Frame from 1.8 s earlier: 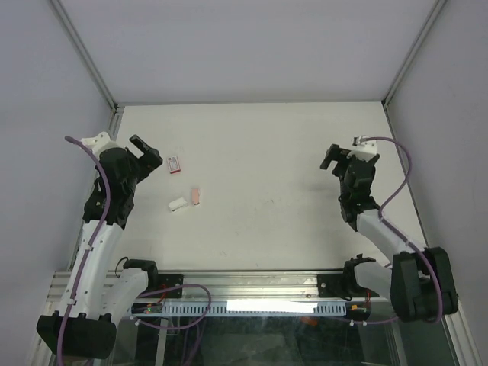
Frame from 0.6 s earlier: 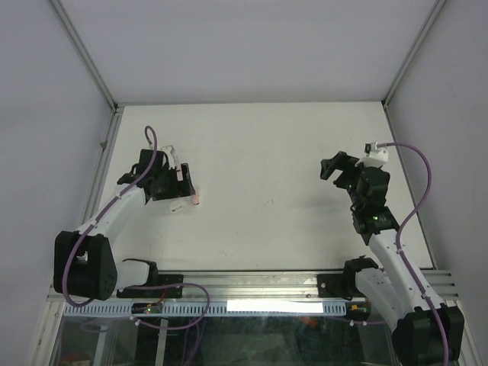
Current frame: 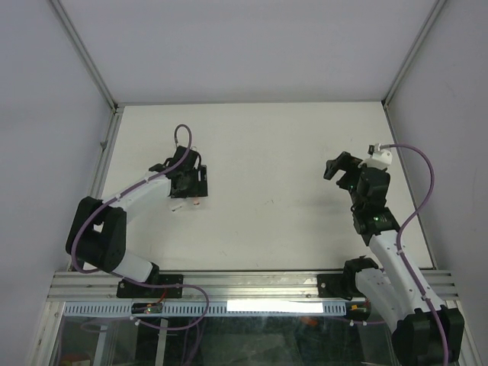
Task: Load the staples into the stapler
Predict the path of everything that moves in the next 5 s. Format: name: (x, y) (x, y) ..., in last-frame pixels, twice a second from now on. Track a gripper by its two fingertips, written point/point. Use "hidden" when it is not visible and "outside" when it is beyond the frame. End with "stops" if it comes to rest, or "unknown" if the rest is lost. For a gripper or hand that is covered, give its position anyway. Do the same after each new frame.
pink mini stapler: (196, 196) (203, 199) (230, 180) (246, 183) (256, 186) (256, 186) (256, 186) (256, 188) (257, 191) stops
robot's left gripper: (186, 196)/(205, 195) (203, 200)/(207, 199) (227, 181)/(231, 182) (248, 175)/(250, 177) (254, 190)/(255, 192) (254, 188)/(254, 191) (254, 189)/(254, 192) (254, 190)/(254, 193) (254, 193)/(254, 196) (253, 196)/(254, 199) (254, 198)/(254, 201)
robot's right gripper: (330, 161)/(354, 169) (318, 165)/(339, 173) (295, 171)/(311, 176) (274, 192)/(278, 188) (261, 195)/(262, 190) (258, 196)/(258, 192) (256, 194)/(256, 189) (255, 193)/(255, 190) (256, 198)/(257, 195) (258, 202)/(258, 198) (259, 205)/(259, 201)

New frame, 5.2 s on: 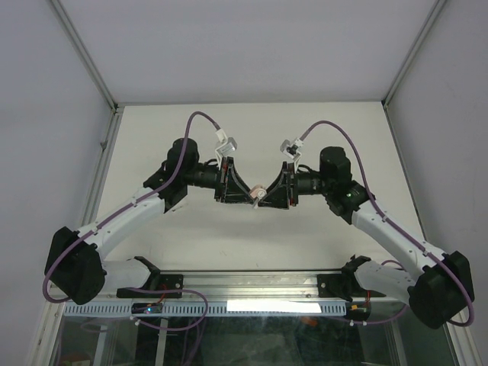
pink mini stapler: (258, 194) (255, 183) (255, 184) (254, 185) (253, 186) (252, 187) (252, 188) (253, 191) (253, 193) (251, 197) (244, 209)
robot's left gripper: (254, 196)/(254, 199) (253, 186)/(253, 189) (254, 187)/(254, 190) (251, 182)/(253, 194) (249, 189)/(250, 201) (250, 192)/(250, 199) (249, 194)/(250, 197) (248, 196)/(249, 200) (247, 198)/(248, 201) (243, 202)/(244, 205) (237, 212)/(240, 214)
robot's right gripper: (258, 203)/(259, 199) (256, 206)/(256, 197) (254, 199)/(253, 190) (252, 196)/(252, 193) (252, 193)/(252, 190) (251, 196)/(251, 193) (251, 197)/(252, 194) (255, 201)/(256, 198) (258, 203)/(259, 199) (263, 195)/(265, 192) (272, 185)/(279, 181)

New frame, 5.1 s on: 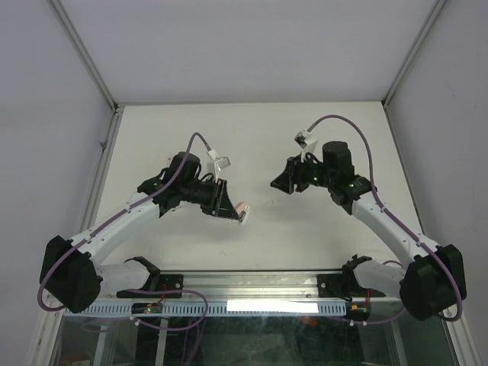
pink mini stapler: (242, 212) (241, 210) (240, 201) (238, 200) (237, 200) (244, 198) (258, 192) (257, 198) (257, 198) (256, 198) (254, 195)
robot's left gripper: (236, 215)/(239, 216) (235, 214)/(239, 214) (235, 208)/(239, 207) (235, 207)/(239, 206) (233, 206)/(237, 204) (224, 179)/(243, 183) (242, 178)/(260, 193) (246, 186)/(262, 205) (245, 187)/(263, 206) (237, 183)/(257, 200) (221, 173)/(244, 185)
robot's right gripper: (271, 183)/(279, 178) (258, 200)/(267, 195) (242, 217)/(250, 213) (238, 213)/(240, 212) (238, 212)/(239, 211) (248, 203)/(249, 203) (262, 202)/(262, 202) (260, 209)/(261, 209) stops

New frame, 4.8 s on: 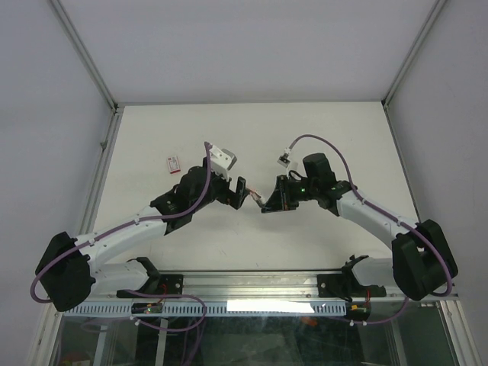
pink mini stapler: (255, 197) (251, 191) (247, 182) (242, 171) (242, 166) (245, 166) (247, 167) stops
robot's left gripper: (226, 176)/(249, 189) (216, 170)/(240, 179) (198, 160)/(220, 162) (195, 162)/(216, 162) (193, 165)/(215, 164) (193, 165)/(215, 164) (192, 165)/(213, 164) (173, 193)/(194, 183) (169, 199)/(190, 189) (175, 205)/(195, 197) (175, 208)/(189, 203)
robot's right gripper: (262, 210)/(263, 210) (260, 207)/(261, 207) (252, 196)/(253, 197) (243, 181)/(244, 181) (246, 181)/(247, 182) (248, 180)/(252, 184) (256, 179)/(263, 184) (270, 170)/(280, 171) (273, 177)/(284, 179) stops

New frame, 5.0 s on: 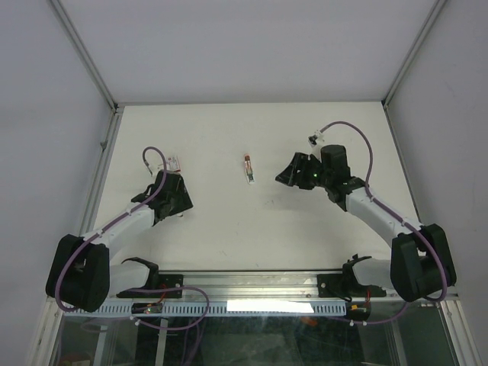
white mini stapler: (178, 209) (201, 199) (224, 189) (244, 181) (249, 184) (252, 186) (251, 187) (251, 187) (252, 189) (251, 194) (250, 199)
robot's left gripper: (175, 209)/(189, 203) (181, 208)/(185, 207) (215, 178)/(219, 178) (247, 184)/(248, 187) (252, 186)/(252, 190) (253, 187)/(253, 190) (247, 183)/(252, 197) (246, 189)/(249, 197) (248, 193)/(249, 196) (246, 200)/(247, 203) (241, 202)/(243, 205)
robot's right gripper: (277, 178)/(287, 180) (280, 176)/(290, 178) (268, 181)/(275, 182) (257, 195)/(258, 187) (253, 195)/(252, 190) (250, 196)/(249, 191) (250, 194)/(250, 192) (251, 196)/(251, 193) (251, 197)/(251, 194) (255, 204)/(255, 201) (257, 206)/(257, 203)

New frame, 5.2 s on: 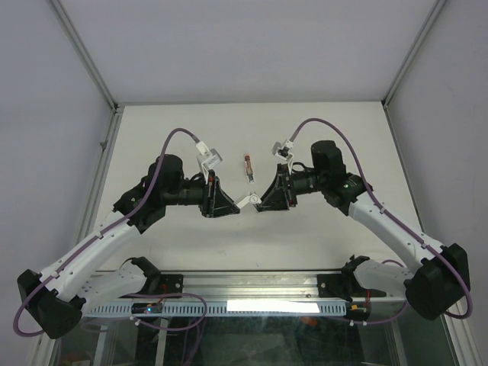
white mini stapler: (249, 201) (248, 203) (240, 201) (236, 189) (233, 185) (225, 180) (220, 177) (220, 179) (220, 179) (231, 184) (244, 190)
robot's left gripper: (237, 206)/(240, 209) (232, 212)/(235, 214) (222, 203)/(226, 204) (228, 188)/(233, 189) (229, 184)/(233, 185) (219, 177)/(224, 177) (218, 173)/(223, 173) (209, 178)/(228, 180) (216, 177)/(227, 179) (219, 181)/(223, 182) (236, 190)/(240, 192)
robot's right gripper: (259, 206)/(259, 203) (261, 202)/(266, 195) (267, 194)/(275, 185) (271, 197)/(280, 190) (270, 199)/(280, 192) (268, 199)/(277, 192) (268, 200)/(277, 194) (267, 199)/(276, 193) (268, 201)/(276, 195) (268, 201)/(276, 195) (265, 204)/(274, 194)

